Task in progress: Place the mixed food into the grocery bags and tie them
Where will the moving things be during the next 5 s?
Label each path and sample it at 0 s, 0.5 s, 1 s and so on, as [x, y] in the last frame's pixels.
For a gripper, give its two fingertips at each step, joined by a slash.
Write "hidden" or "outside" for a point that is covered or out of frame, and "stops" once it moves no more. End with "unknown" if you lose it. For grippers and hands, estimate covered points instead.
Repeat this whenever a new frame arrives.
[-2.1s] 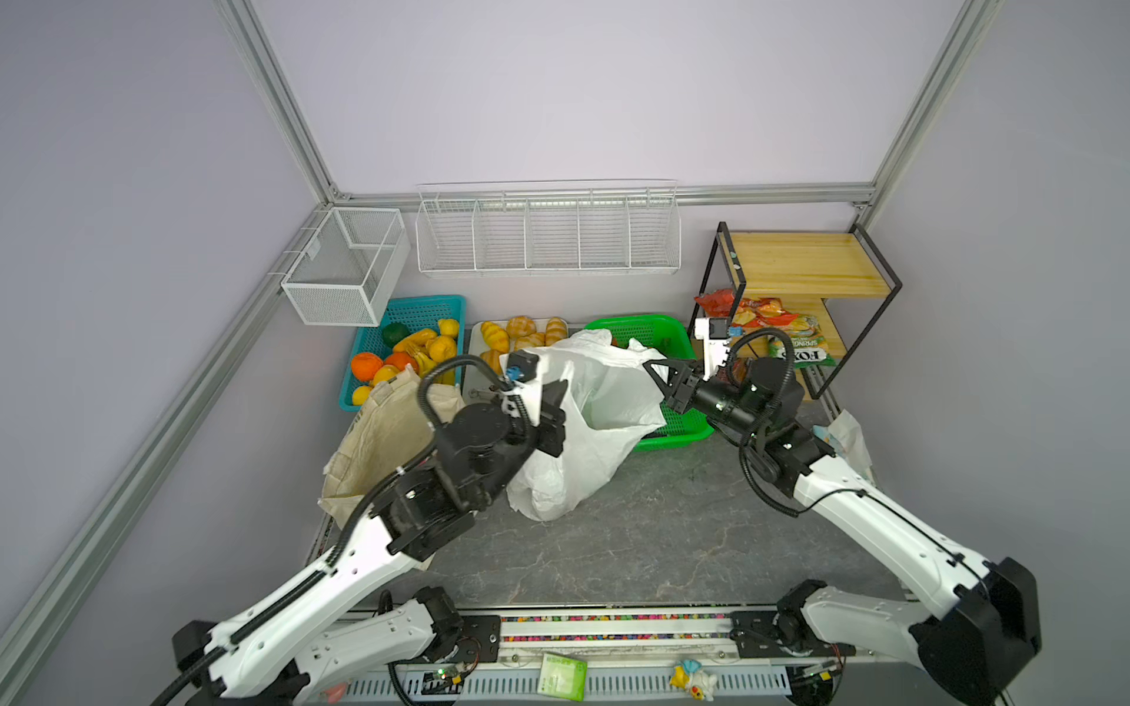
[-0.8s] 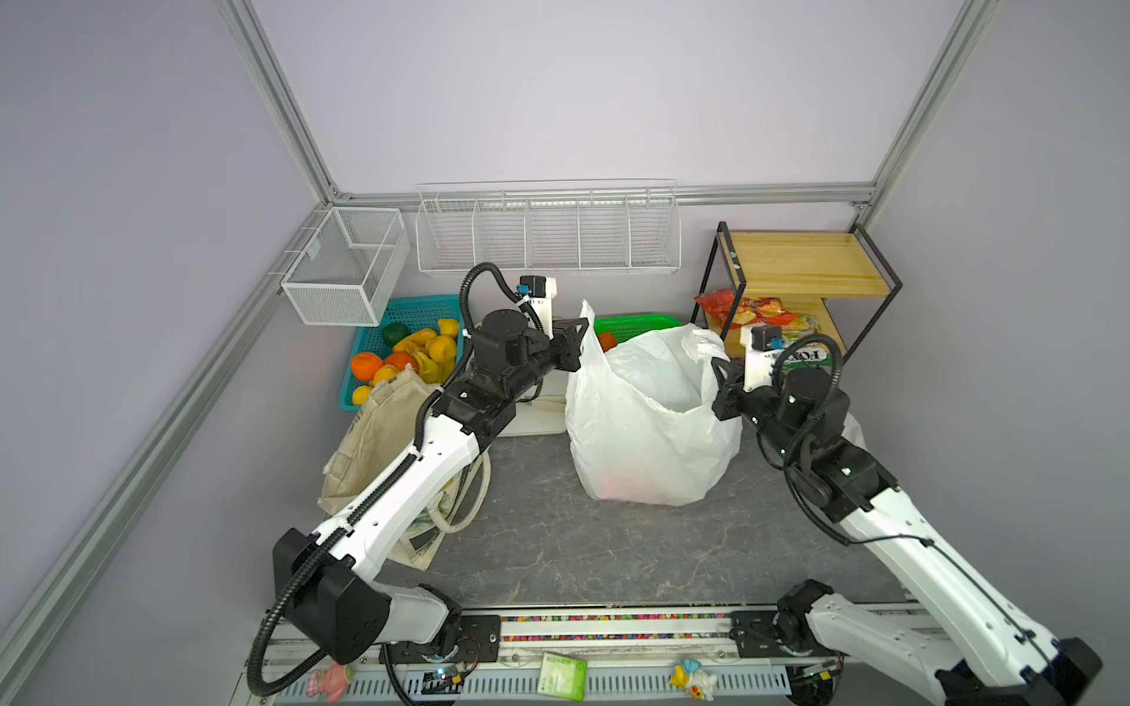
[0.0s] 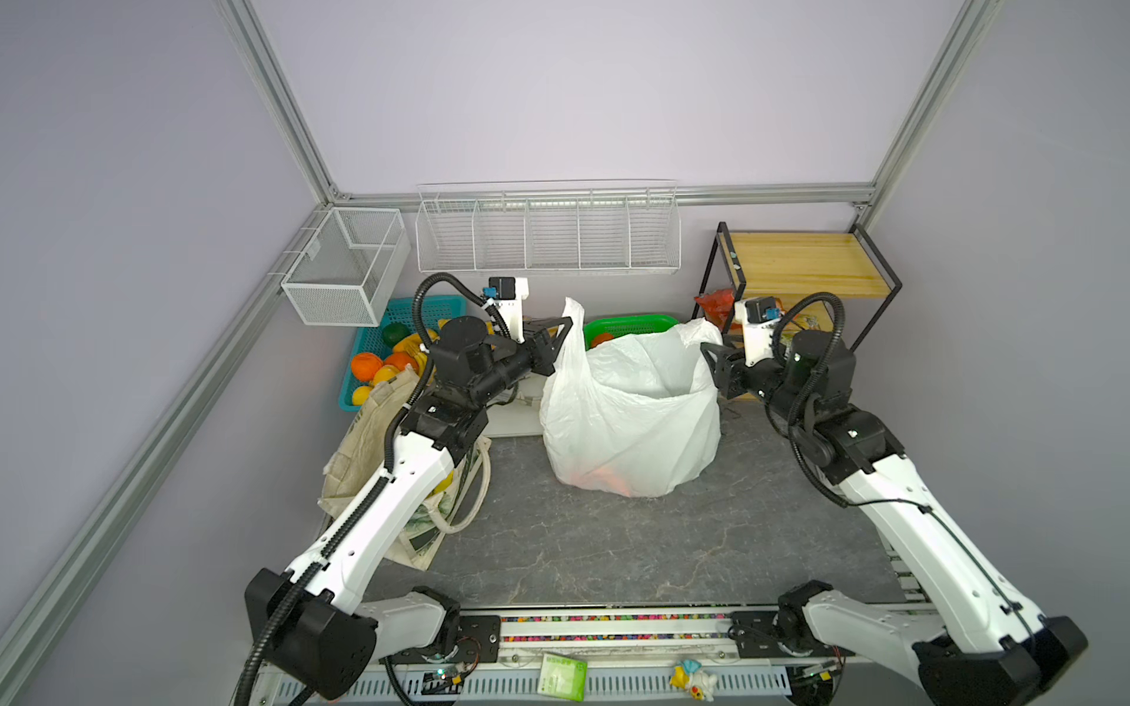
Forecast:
white plastic bag: [630, 406] [629, 418] [627, 421] [625, 424] [621, 427] stops
robot's left gripper: [568, 321]/[569, 321] [573, 342]/[574, 342] [572, 344]/[573, 344] [570, 345]/[571, 345] [571, 340]/[592, 344] [583, 337]/[607, 342] [591, 336]/[613, 343] [603, 346]/[603, 346] [600, 346]/[601, 345] [591, 337]/[592, 337] [590, 337]/[591, 337]
robot's right gripper: [701, 345]/[722, 338] [613, 389]/[644, 338] [568, 409]/[591, 370] [568, 397]/[572, 390] [572, 403]/[573, 400] [573, 406]/[574, 403] [572, 407]/[574, 404] [557, 431]/[585, 389] [551, 395]/[580, 379] [561, 412]/[592, 394] [553, 372]/[586, 358]

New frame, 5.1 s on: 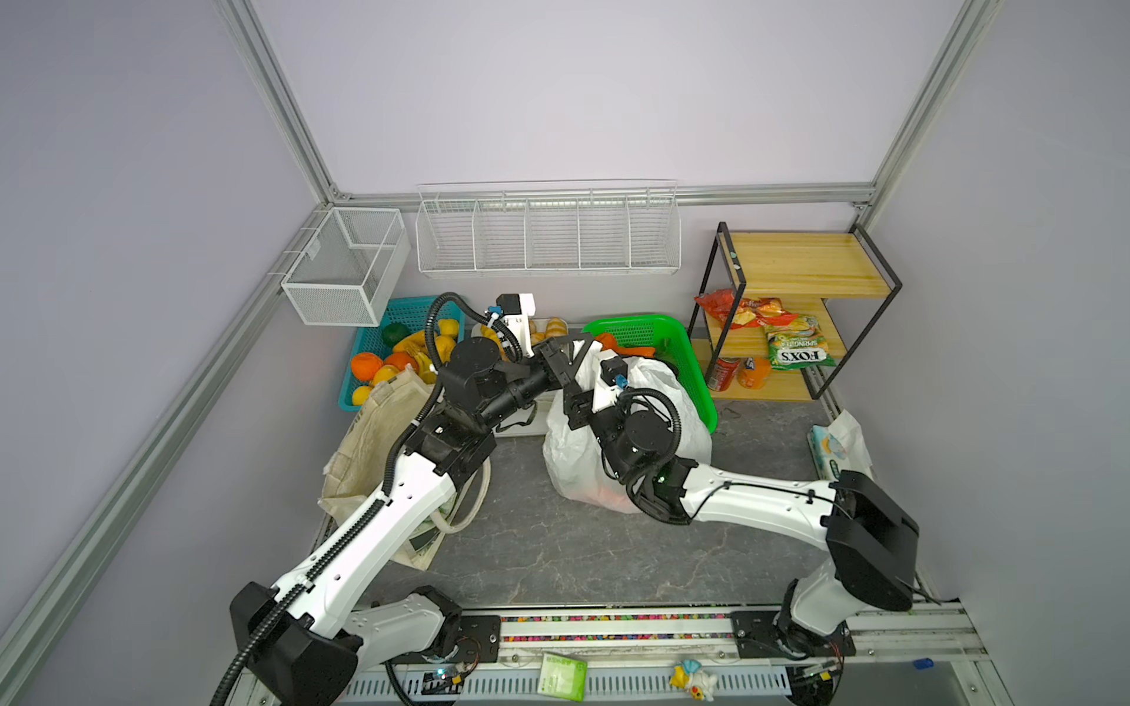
robot's left gripper: [589, 337]/[590, 337] [573, 331]/[573, 331] [567, 325]/[568, 324] [561, 327]/[562, 327] [552, 327]/[553, 326] [536, 336]/[548, 333] [497, 343]/[526, 351] [628, 350]/[650, 377] [650, 359]/[660, 374] [651, 367]/[652, 368] [655, 371]/[656, 372]
robot's right gripper: [563, 366]/[589, 358] [560, 395]/[601, 379] [569, 405]/[603, 362] [614, 433]/[638, 376] [663, 435]/[689, 392] [657, 416]/[660, 412] [660, 387]/[662, 386] [661, 387]/[663, 386] [662, 388]/[664, 387] [664, 409]/[699, 381] [646, 401]/[679, 367]

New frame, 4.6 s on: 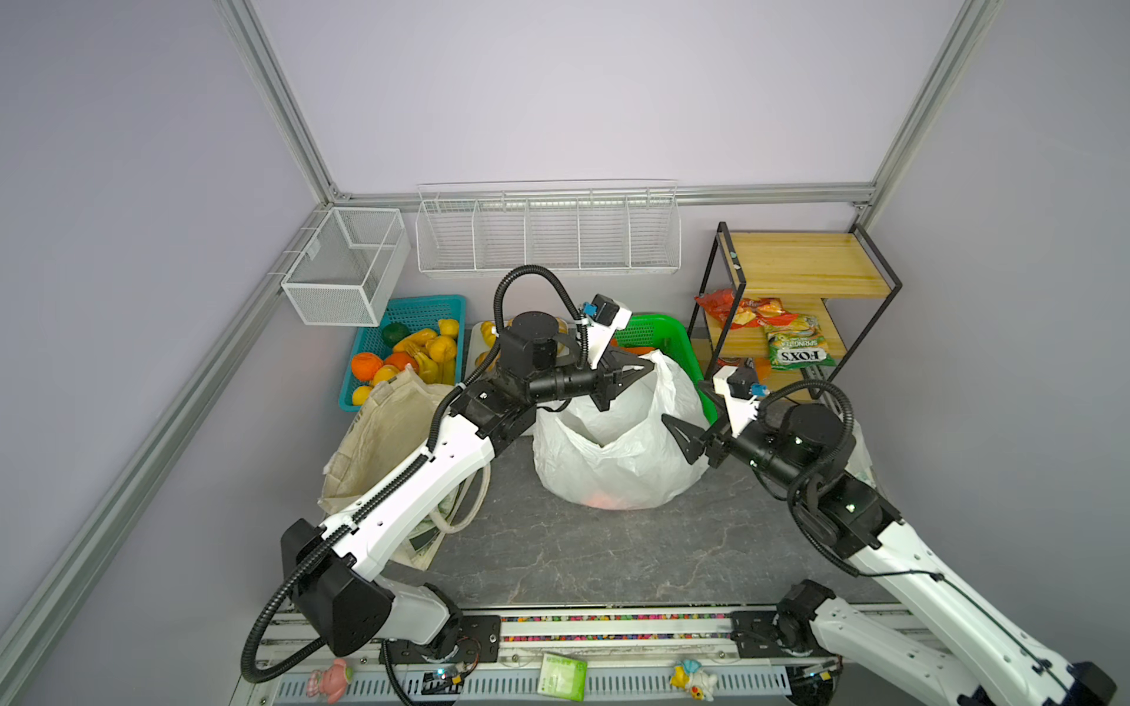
robot's left gripper: [651, 365]/[652, 365] [655, 371]/[656, 372] [655, 371]/[656, 371] [650, 363]/[651, 364] [653, 362]/[654, 363] [649, 363]/[650, 363] [645, 360]/[645, 360] [647, 354]/[647, 354] [632, 352]/[633, 352] stops
robot's right gripper: [662, 416]/[696, 385] [650, 393]/[684, 358] [645, 388]/[660, 357] [635, 409]/[659, 375] [629, 365]/[670, 347] [649, 373]/[686, 371] [638, 386]/[681, 374] [632, 352]/[678, 349] [634, 381]/[669, 379] [626, 387]/[659, 365] [652, 389]/[673, 355]

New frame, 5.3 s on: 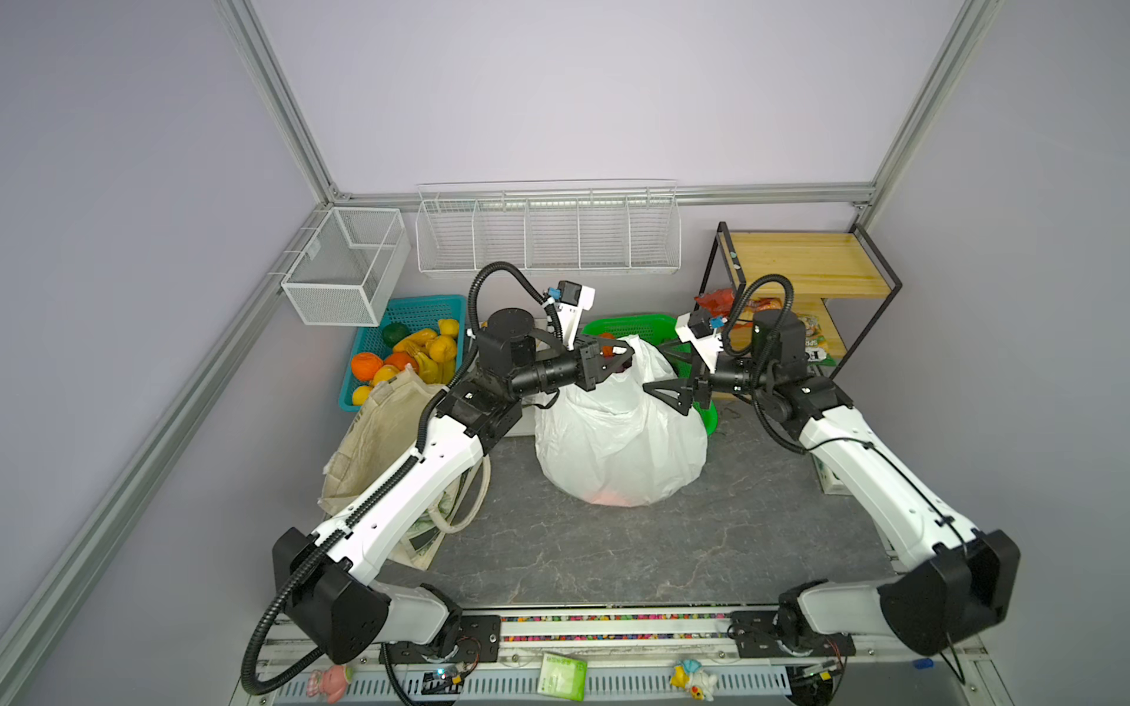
robot's left gripper: [633, 348]/[633, 348] [626, 349]/[636, 353] [536, 377]/[567, 404] [528, 381]/[560, 404] [554, 366]/[567, 384] [581, 373]/[581, 374] [614, 378]/[614, 379] [622, 368]/[622, 369] [624, 371]/[625, 372] stops
robot's right gripper: [643, 387]/[655, 351] [641, 370]/[641, 369] stops

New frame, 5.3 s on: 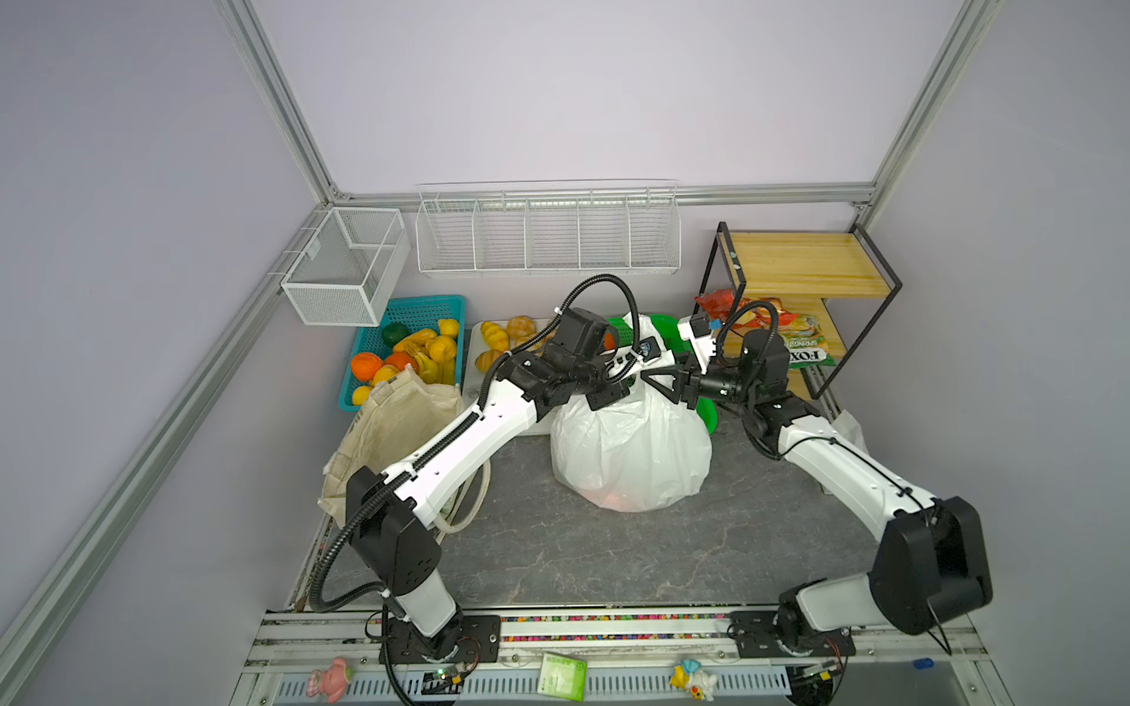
robot's left gripper: [628, 375]/[628, 376] [626, 364]/[635, 385] [632, 328]/[651, 349] [653, 331]/[654, 331] [649, 331]/[650, 332] [643, 332]/[644, 333] [633, 389]/[633, 390] [632, 396]/[633, 397] stops
robot's right gripper: [640, 374]/[645, 366] [646, 374]/[646, 373] [646, 387]/[647, 386] [646, 388]/[647, 384] [649, 387]/[651, 383] [649, 387]/[652, 384] [649, 383]/[650, 383] [645, 385]/[646, 384] [647, 399]/[660, 386] [646, 392]/[665, 368] [639, 388]/[644, 380]

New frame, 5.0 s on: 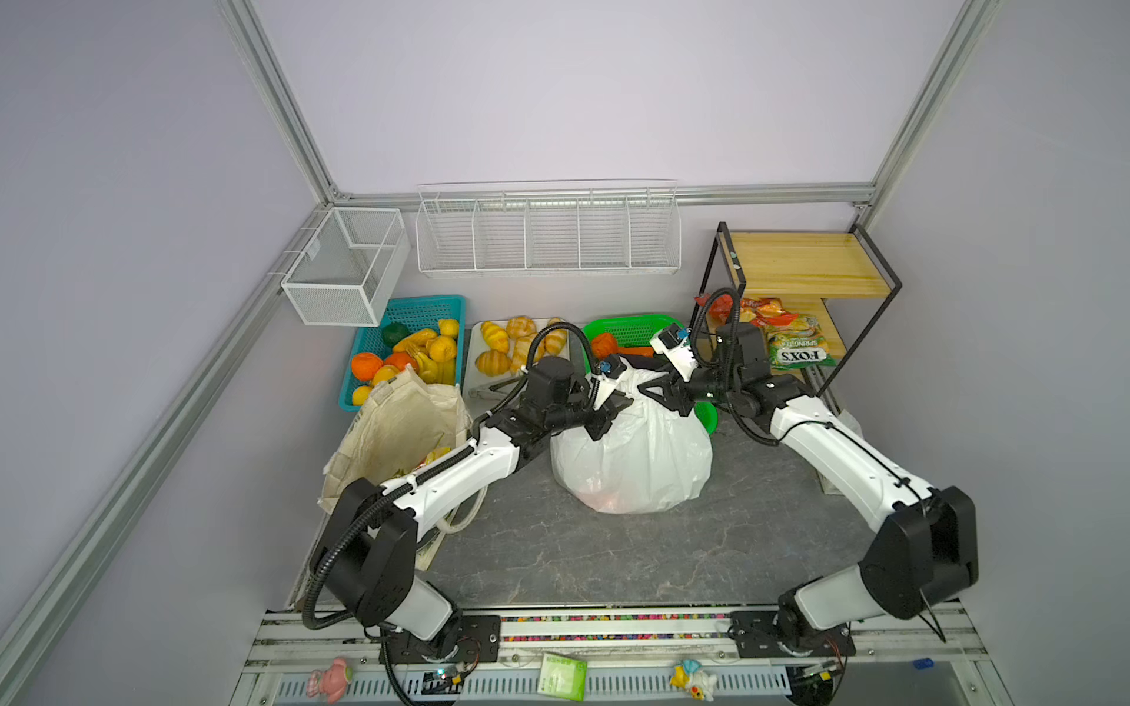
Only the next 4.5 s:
robot's left gripper: [629, 398]/[632, 401] [606, 367]/[622, 391] [620, 362]/[632, 392] [630, 373]/[635, 386] [631, 379]/[631, 380] [633, 380]/[634, 382] [624, 379]/[627, 389] [617, 380]/[618, 381] [628, 394]/[629, 395] [615, 381]/[629, 395]

